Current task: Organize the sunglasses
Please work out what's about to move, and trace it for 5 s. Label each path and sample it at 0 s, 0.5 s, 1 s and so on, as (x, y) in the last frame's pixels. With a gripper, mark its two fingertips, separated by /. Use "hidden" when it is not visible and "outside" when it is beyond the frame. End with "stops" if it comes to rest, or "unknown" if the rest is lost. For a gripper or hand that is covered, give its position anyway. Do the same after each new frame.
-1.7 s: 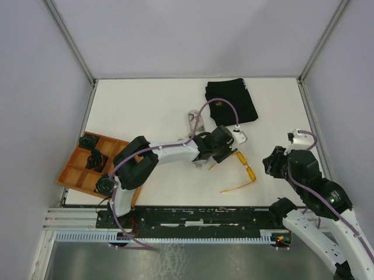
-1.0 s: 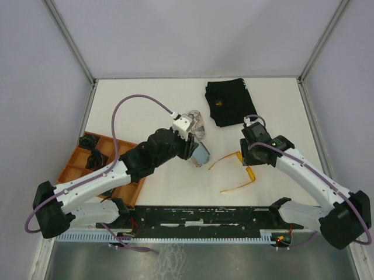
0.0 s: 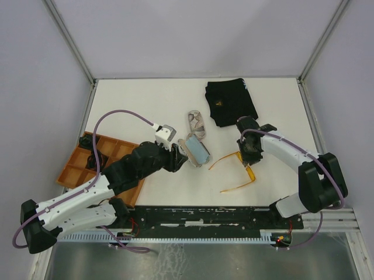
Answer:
orange sunglasses: (238, 171) (238, 168) (237, 165) (236, 164) (236, 164) (237, 163) (243, 153) (229, 149) (220, 154) (213, 149) (206, 147)
robot's left gripper: (181, 154)/(187, 157) (181, 154)/(187, 157) (181, 154)/(187, 157) (181, 155)/(187, 158) (182, 155)/(188, 158) (182, 155)/(188, 158) (180, 148)/(187, 151) (173, 132)/(181, 133) (170, 129)/(179, 131) (172, 126)/(182, 127) (175, 126)/(184, 127)
robot's right gripper: (245, 165)/(249, 164) (246, 166)/(247, 165) (247, 164)/(247, 164) (244, 162)/(246, 162) (245, 162)/(246, 162) (246, 162)/(246, 162) (255, 153)/(255, 153) (240, 145)/(240, 145) (229, 148)/(229, 148) (222, 147)/(222, 147) (214, 144)/(214, 144)

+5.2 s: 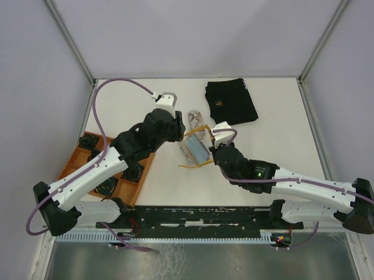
orange sunglasses: (203, 146) (200, 144) (197, 145) (196, 145) (209, 135) (220, 127) (221, 127) (219, 130) (214, 134) (212, 137) (213, 138)
robot's left gripper: (175, 126)/(184, 128) (180, 133)/(188, 135) (187, 137)/(195, 139) (189, 139)/(196, 141) (180, 127)/(189, 130) (186, 150)/(193, 154) (185, 140)/(193, 143) (188, 133)/(196, 136) (194, 132)/(202, 135) (198, 133)/(205, 136) (200, 135)/(207, 139)
robot's right gripper: (214, 143)/(214, 143) (212, 140)/(212, 140) (206, 141)/(206, 141) (202, 142)/(202, 142) (217, 133)/(217, 133) (230, 123)/(230, 123) (230, 126)/(230, 126) (227, 129)/(227, 129) (219, 135)/(219, 135) (214, 137)/(214, 137) (214, 138)/(214, 138)

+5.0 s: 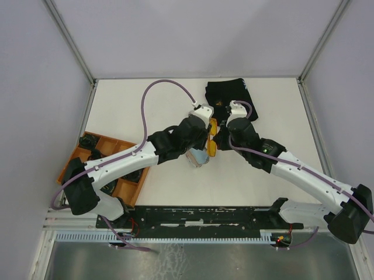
orange sunglasses: (212, 138) (222, 135) (220, 141) (214, 145) (210, 145) (214, 144) (223, 144) (224, 146) (225, 146) (225, 147) (222, 149)
printed glasses case with blue interior: (196, 151) (196, 151) (196, 151) (196, 151) (196, 151) (196, 151) (196, 151) (196, 151) (196, 151) (194, 153) (190, 158)
robot's left gripper: (200, 135)/(207, 139) (183, 135)/(190, 136) (180, 140)/(188, 141) (192, 143)/(199, 144) (198, 144)/(205, 146) (193, 143)/(201, 145) (174, 151)/(184, 150) (179, 151)/(189, 148) (183, 154)/(191, 152) (184, 154)/(188, 152) (182, 155)/(185, 154)
robot's right gripper: (214, 138)/(214, 138) (226, 135)/(226, 135) (224, 141)/(224, 141) (217, 145)/(217, 145) (212, 145)/(212, 145) (217, 144)/(217, 144) (226, 146)/(226, 146) stops

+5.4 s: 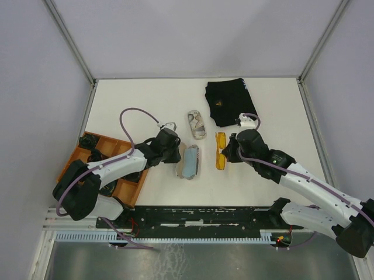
orange sunglasses: (220, 150) (215, 155) (206, 159) (197, 159) (191, 160) (192, 163) stops
robot's right gripper: (223, 151)/(223, 151) (218, 155)/(218, 155) (209, 159)/(209, 159) (200, 160)/(200, 160) (194, 159)/(194, 159) stops

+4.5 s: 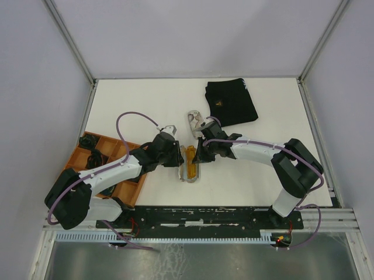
robot's right gripper: (194, 162)/(194, 162) (194, 162)/(194, 162) (193, 163)/(194, 163) (194, 162)/(197, 162) (197, 159)/(202, 159) (195, 160)/(200, 160) (196, 161)/(199, 161) (196, 162)/(199, 162) (196, 162)/(199, 162) (196, 163)/(199, 163) (196, 159)/(200, 159)

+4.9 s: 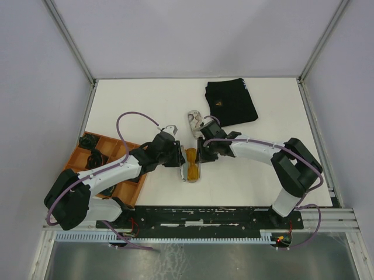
robot's left gripper: (179, 161)/(184, 161) (179, 161)/(184, 161) (180, 161)/(186, 161) (182, 160)/(188, 160) (184, 160)/(189, 161) (186, 159)/(192, 160) (188, 159)/(194, 159) (189, 162)/(194, 163) (184, 161)/(193, 161) (180, 161)/(198, 164) (184, 164)/(202, 166)
robot's right gripper: (196, 161)/(200, 161) (202, 158)/(205, 158) (200, 163)/(203, 163) (199, 163)/(202, 163) (199, 163)/(202, 163) (200, 163)/(202, 163) (200, 163)/(203, 163) (199, 163)/(202, 163) (204, 159)/(209, 159) (219, 153)/(236, 154) (230, 155)/(248, 156)

